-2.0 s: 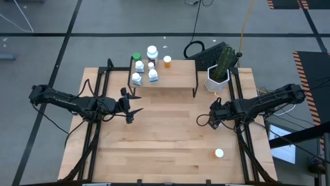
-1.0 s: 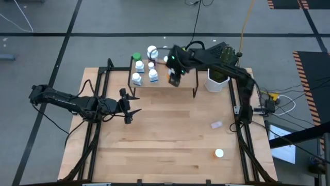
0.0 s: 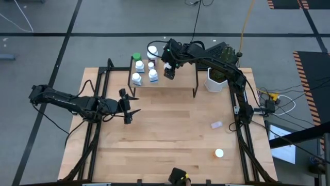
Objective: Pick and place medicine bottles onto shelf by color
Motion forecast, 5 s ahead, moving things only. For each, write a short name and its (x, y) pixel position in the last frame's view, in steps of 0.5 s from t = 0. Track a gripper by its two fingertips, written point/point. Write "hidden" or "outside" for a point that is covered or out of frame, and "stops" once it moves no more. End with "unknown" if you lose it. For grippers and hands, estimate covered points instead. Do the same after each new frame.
orange pill bottle with white cap: (218, 153) (218, 153) (218, 153) (218, 153) (218, 153) (218, 153) (215, 151) (198, 134) (177, 93) (171, 79) (168, 78)
robot's left gripper: (139, 99)/(141, 109) (139, 98)/(142, 108) (150, 117)/(150, 127) (162, 132)/(162, 142) (162, 134)/(162, 145) (162, 134)/(162, 145) (162, 134)/(162, 145) (156, 125)/(156, 135) (149, 115)/(151, 125) (148, 111)/(150, 120) (148, 108)/(150, 117)
robot's right gripper: (165, 71)/(169, 63) (180, 80)/(184, 71) (201, 126)/(205, 116) (216, 150)/(219, 142) (220, 158)/(219, 147) (220, 160)/(219, 148) (219, 156)/(218, 149) (197, 140)/(197, 132) (176, 92)/(176, 84) (172, 80)/(172, 74) (170, 80)/(169, 73)

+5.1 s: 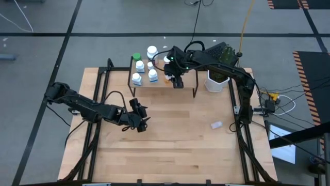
small pale lilac bottle: (217, 125) (217, 125) (217, 125) hidden hidden hidden hidden (178, 137) (176, 137) (177, 135) (177, 134)
robot's left gripper: (148, 108)/(150, 117) (147, 108)/(150, 117) (148, 108)/(152, 117) (150, 108)/(153, 117) (152, 110)/(155, 119) (153, 110)/(156, 119) (169, 122)/(168, 133) (177, 133)/(174, 144) (176, 134)/(174, 140) (176, 133)/(175, 138) (176, 130)/(175, 134)
robot's right gripper: (169, 79)/(168, 72) (169, 79)/(169, 69) (187, 97)/(188, 87) (215, 126)/(217, 117) (214, 132)/(215, 123) (206, 129)/(207, 126) (183, 133)/(184, 131) (173, 142)/(173, 139) (174, 142)/(173, 138) (174, 141)/(172, 135) (174, 139)/(173, 136)

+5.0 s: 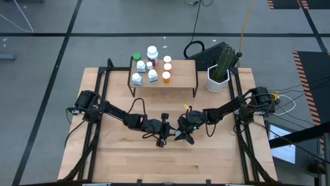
small pale lilac bottle: (177, 134) (177, 123) (177, 123) (177, 123) (177, 123) (180, 124) (177, 114) (178, 115) (178, 118) (179, 125) (179, 124)
robot's left gripper: (176, 130)/(175, 134) (165, 116)/(166, 121) (173, 123)/(173, 130) (177, 120)/(175, 126) (178, 119)/(176, 125) (175, 120)/(174, 128) (165, 123)/(167, 131) (175, 111)/(177, 118) (176, 116)/(176, 124) (177, 113)/(176, 121) (178, 119)/(176, 126)
robot's right gripper: (174, 139)/(173, 136) (172, 124)/(172, 122) (172, 115)/(171, 115) (172, 115)/(171, 117) (171, 116)/(170, 117) (175, 128)/(173, 124) (173, 118)/(173, 115) (175, 112)/(175, 111) (174, 120)/(173, 122) (175, 125)/(174, 128) (175, 125)/(174, 127)

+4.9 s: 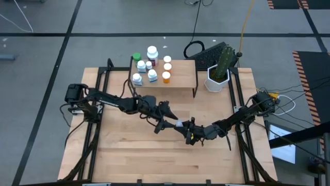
small pale lilac bottle: (179, 125) (179, 123) (179, 124) (179, 118) (180, 108) (180, 93) (177, 71) (178, 76) stops
robot's left gripper: (178, 119)/(176, 126) (179, 118)/(178, 125) (180, 120)/(179, 126) (180, 119)/(179, 124) (181, 111)/(180, 116) (183, 85)/(183, 91) (179, 68)/(180, 73) (179, 73)/(180, 78) (178, 69)/(180, 77) (169, 64)/(172, 76) (144, 81)/(146, 88)
robot's right gripper: (175, 125)/(174, 128) (175, 125)/(174, 127) (175, 125)/(174, 128) (174, 125)/(174, 125) (177, 129)/(180, 119) (184, 126)/(188, 114) (183, 120)/(187, 108) (183, 120)/(187, 109) (183, 120)/(187, 109) (193, 116)/(198, 104) (207, 109)/(207, 101)

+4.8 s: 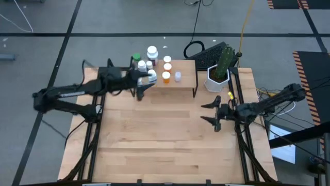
robot's left gripper: (154, 73)/(156, 82) (135, 88)/(137, 94) (131, 92)/(132, 96) (129, 94)/(131, 99) (128, 95)/(130, 100) (130, 98)/(131, 103) stops
robot's right gripper: (201, 116)/(201, 106) (212, 110)/(212, 104) (209, 116)/(208, 110) (210, 115)/(209, 109) (208, 115)/(207, 109) stops

